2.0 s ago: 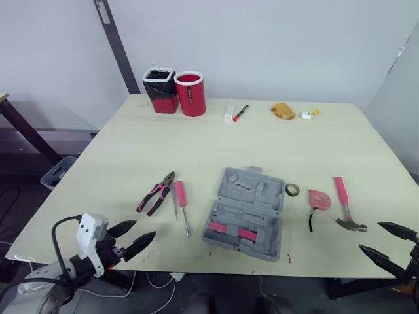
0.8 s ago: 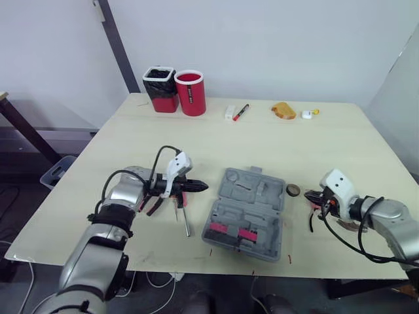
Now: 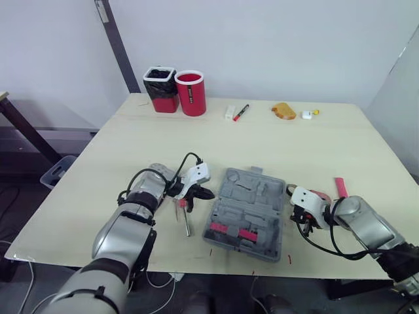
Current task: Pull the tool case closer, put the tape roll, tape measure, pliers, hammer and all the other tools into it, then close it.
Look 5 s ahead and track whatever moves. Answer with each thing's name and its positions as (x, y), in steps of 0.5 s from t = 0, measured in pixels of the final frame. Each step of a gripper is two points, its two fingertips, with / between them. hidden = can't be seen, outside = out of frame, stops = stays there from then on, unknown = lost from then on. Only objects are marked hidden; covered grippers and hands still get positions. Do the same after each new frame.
grey tool case: (245, 213) (242, 213) (242, 214) (241, 216) (242, 220) (242, 223) (245, 227) (247, 229) (248, 234) (248, 238) (247, 240)
left gripper: (215, 196)/(215, 198) (217, 199)/(217, 201) (214, 205)/(213, 207) (211, 210)/(210, 212) (211, 214)/(210, 215) (211, 217)/(210, 219) (213, 220)/(212, 222) (214, 222)/(214, 224) (215, 226)/(215, 228) (215, 230)/(214, 231) (215, 232)/(214, 234)
right gripper: (290, 218)/(291, 217) (275, 213)/(276, 211) (271, 211)/(272, 209) (268, 211)/(270, 209) (269, 213)/(270, 211) (270, 217)/(271, 215) (272, 221)/(274, 219) (275, 223)/(276, 221) (276, 227)/(278, 225) (277, 231)/(278, 229) (277, 233)/(278, 231)

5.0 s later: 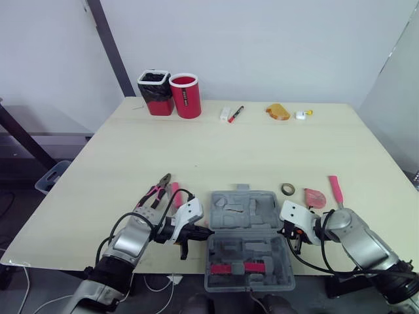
black tape roll: (289, 189) (289, 189) (287, 188) (287, 188) (288, 188) (289, 188) (289, 187) (270, 185) (225, 192) (217, 199) (216, 199)
left gripper: (215, 232)/(214, 234) (215, 234)/(214, 235) (198, 216)/(201, 220) (180, 204)/(191, 216) (162, 192)/(180, 211) (193, 175)/(204, 199) (196, 177)/(206, 203) (186, 185)/(197, 209) (155, 201)/(168, 222) (147, 203)/(161, 224) (148, 203)/(162, 224)
right gripper: (277, 233)/(278, 231) (278, 234)/(279, 232) (295, 221)/(297, 218) (307, 218)/(314, 204) (319, 215)/(332, 190) (289, 191)/(294, 182) (288, 191)/(292, 184) (269, 190)/(272, 184) (224, 197)/(227, 191) (216, 206)/(219, 197) (216, 209)/(218, 194)

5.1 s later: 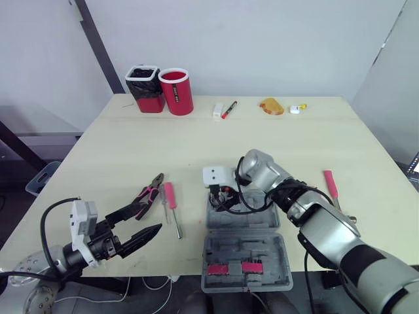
left gripper: (148, 203)/(162, 224) (153, 200)/(167, 221) (154, 200)/(168, 221) (155, 197)/(170, 218) (158, 200)/(174, 220) (148, 208)/(164, 226) (137, 217)/(154, 233) (149, 212)/(163, 232) (194, 187)/(199, 218) (194, 188)/(198, 219) (192, 194)/(196, 225)
right gripper: (216, 210)/(218, 194) (204, 196)/(208, 183) (208, 200)/(211, 188) (209, 201)/(212, 192) (213, 207)/(215, 196) (265, 224)/(274, 211) (317, 241)/(334, 226) (334, 239)/(354, 226) (297, 208)/(315, 201) (301, 210)/(309, 207) (307, 220)/(311, 219)

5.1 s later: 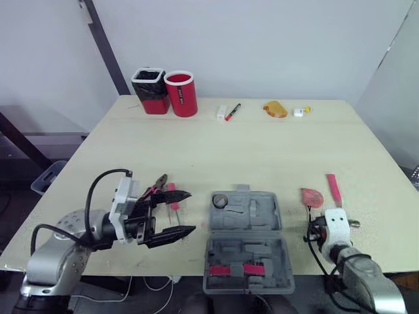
pink tape measure: (312, 198) (309, 204) (310, 205) (310, 217) (311, 232) (311, 241) (313, 242) (312, 242) (311, 241) (304, 232) (276, 202)
left gripper: (192, 195)/(196, 227) (192, 196)/(196, 228) (192, 196)/(196, 229) (190, 199)/(193, 232) (187, 202)/(188, 236) (186, 204)/(186, 239) (187, 206)/(187, 240) (188, 208)/(188, 243) (188, 210)/(188, 246) (187, 210)/(187, 246) (181, 208)/(185, 242)
right gripper: (308, 222)/(312, 222) (300, 227)/(312, 222) (303, 222)/(311, 220) (306, 233)/(311, 232) (307, 249)/(312, 248) (304, 267)/(315, 259) (308, 265)/(310, 235) (311, 260)/(308, 227) (312, 256)/(307, 227) (303, 245)/(298, 220) (276, 214)/(273, 191)

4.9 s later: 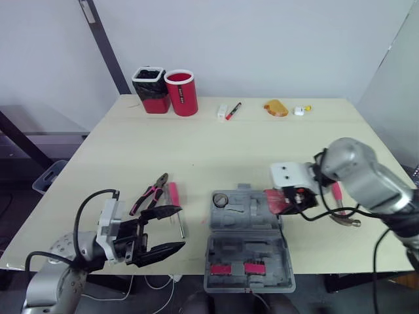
pink tape measure: (278, 201) (270, 205) (265, 203) stops
left gripper: (182, 208)/(185, 243) (179, 207)/(185, 239) (179, 207)/(185, 239) (180, 205)/(185, 237) (181, 201)/(186, 233) (182, 198)/(187, 229) (182, 198)/(187, 229) (182, 197)/(187, 229) (182, 197)/(188, 227) (178, 199)/(188, 222) (156, 210)/(172, 224)
right gripper: (278, 214)/(274, 190) (270, 215)/(267, 194) (265, 211)/(263, 192) (264, 203)/(262, 185) (260, 200)/(261, 188) (257, 198)/(260, 191) (257, 202)/(261, 190) (258, 204)/(263, 193) (259, 206)/(263, 198) (264, 204)/(267, 197) (298, 219)/(311, 208)

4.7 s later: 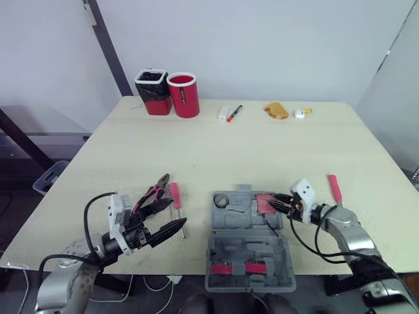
pink and black pliers: (151, 196) (151, 196) (150, 196) (150, 196) (149, 196) (151, 194) (161, 193) (177, 191) (192, 190) (211, 189) (221, 189)
left gripper: (175, 200)/(187, 218) (143, 217)/(163, 227) (142, 206)/(162, 215) (140, 195)/(162, 203) (139, 183)/(161, 192) (144, 187)/(162, 194) (157, 187)/(170, 197) (175, 184)/(183, 198) (192, 180)/(196, 200) (212, 180)/(215, 200) (222, 181)/(225, 201)
right gripper: (268, 202)/(272, 195) (318, 230)/(336, 217) (302, 227)/(317, 207) (287, 225)/(298, 197) (272, 222)/(278, 187) (267, 219)/(276, 184) (261, 214)/(270, 180) (254, 210)/(262, 177) (247, 205)/(255, 173) (239, 204)/(246, 175) (233, 203)/(237, 182)

